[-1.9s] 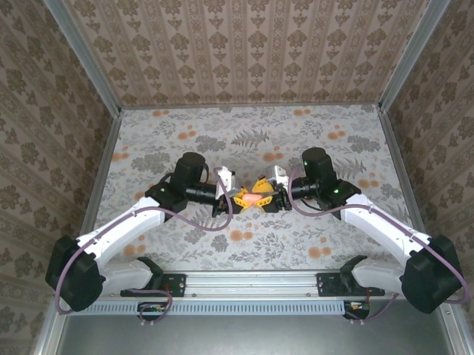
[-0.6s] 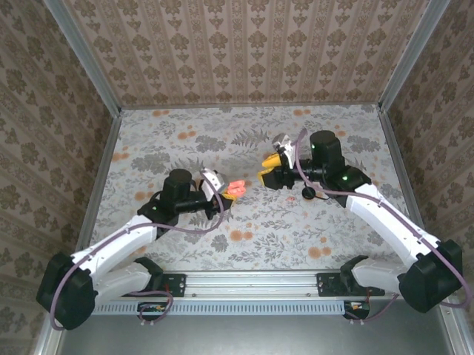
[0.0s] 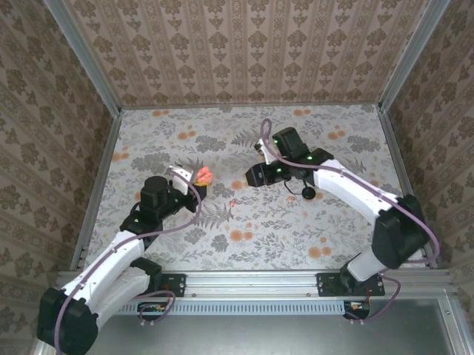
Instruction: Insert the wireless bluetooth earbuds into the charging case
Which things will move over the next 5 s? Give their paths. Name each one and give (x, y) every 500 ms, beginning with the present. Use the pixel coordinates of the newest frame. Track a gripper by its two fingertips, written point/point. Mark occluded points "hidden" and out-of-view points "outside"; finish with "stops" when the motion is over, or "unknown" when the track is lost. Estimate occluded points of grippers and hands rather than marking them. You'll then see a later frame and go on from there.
pink charging case: (204, 176) (190, 174) (188, 175) (188, 175) (188, 175) (188, 176) (188, 176) (187, 176) (196, 181) (216, 182) (237, 180)
pink earbud: (233, 203) (233, 203) (233, 203) hidden (235, 207) (235, 207) (236, 207) (236, 207) hidden hidden (245, 176)
robot's left gripper: (203, 181)/(207, 183) (190, 180)/(194, 181) (187, 180)/(191, 182) (188, 181)/(192, 182) (188, 181)/(192, 182) (188, 182)/(191, 183) (188, 182)/(191, 183) (187, 182)/(191, 183) (195, 188)/(198, 190) (219, 189)/(221, 191) (237, 186)/(239, 189)
robot's right gripper: (246, 180)/(256, 177) (220, 192)/(230, 189) (220, 203)/(229, 199) (228, 209)/(237, 206) (230, 204)/(240, 200) (228, 204)/(238, 199) (231, 207)/(238, 204) (232, 206)/(236, 204) (237, 203)/(241, 202) (246, 185)/(249, 184) (247, 175)/(249, 173)

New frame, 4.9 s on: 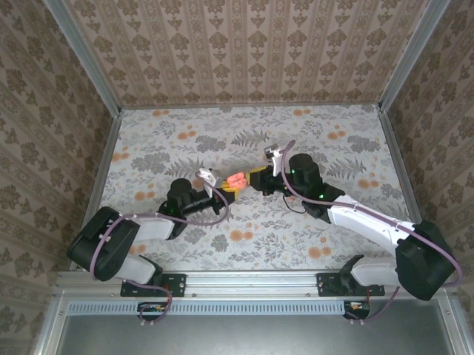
robot's left gripper: (237, 186)/(239, 189) (244, 184)/(246, 187) (245, 182)/(246, 185) (245, 182)/(247, 185) (245, 183)/(247, 186) (245, 185)/(247, 188) (246, 186)/(247, 189) (245, 187)/(246, 190) (245, 185)/(246, 188) (244, 182)/(246, 186) (243, 180)/(245, 184)
robot's right gripper: (247, 174)/(249, 173) (239, 174)/(241, 172) (238, 177)/(240, 174) (237, 176)/(239, 174) (237, 177)/(239, 174) (238, 181)/(240, 178) (239, 183)/(240, 180) (239, 185)/(241, 181) (240, 185)/(243, 178) (241, 183)/(246, 174) (247, 172)/(255, 165)

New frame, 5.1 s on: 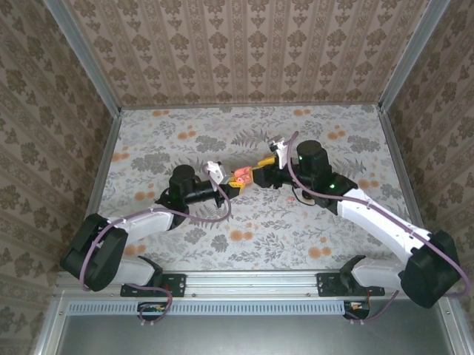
robot's right gripper: (250, 171)/(258, 165) (255, 176)/(264, 173) (251, 183)/(260, 182) (247, 184)/(256, 183) (244, 185)/(252, 184) (241, 185)/(246, 184) (239, 184)/(243, 184) stops

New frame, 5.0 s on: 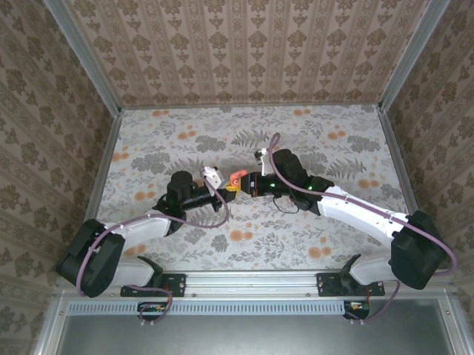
robot's right gripper: (239, 183)/(241, 183) (239, 183)/(241, 183) (238, 181)/(240, 181) (236, 180)/(238, 180) (237, 182)/(239, 182) (237, 181)/(241, 181) (238, 180)/(243, 179) (237, 179)/(240, 179) (235, 182)/(238, 182) (235, 183)/(240, 182) (245, 178)/(252, 177)

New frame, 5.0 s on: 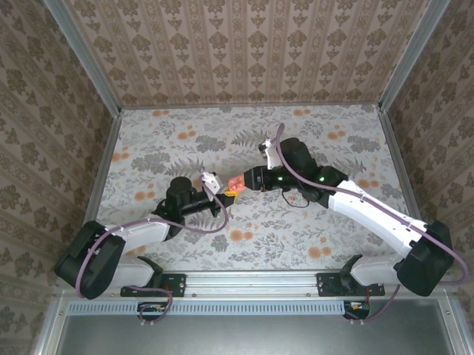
pink earbud: (291, 198) (291, 198) (291, 198) (289, 197) (286, 196) (285, 195) (285, 195) (285, 195) (284, 194) (280, 190) (263, 173)
robot's right gripper: (243, 178)/(250, 177) (283, 184)/(293, 185) (287, 200)/(299, 202) (284, 202)/(295, 204) (280, 192)/(289, 194) (281, 192)/(290, 193) (283, 194)/(288, 194) (284, 194)/(286, 194) (284, 193)/(285, 193) (282, 187)/(282, 187) (266, 173)/(267, 173)

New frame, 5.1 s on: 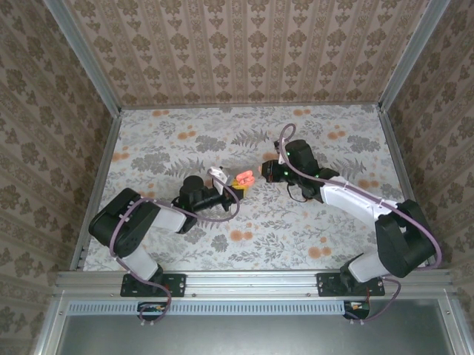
pink charging case: (245, 178) (245, 172) (244, 169) (244, 166) stops
pink earbud: (243, 181) (243, 175) (242, 172) (242, 169) stops
pink earbud: (260, 169) (253, 162) stops
robot's left gripper: (245, 184)/(247, 187) (246, 178)/(248, 181) (246, 174)/(248, 177) (246, 173)/(248, 175) stops
robot's right gripper: (263, 168)/(263, 168) (255, 162)/(256, 162) (252, 160)/(253, 160) (252, 161)/(252, 161) (251, 161)/(252, 161) (252, 163)/(253, 163) (253, 161)/(254, 160) stops

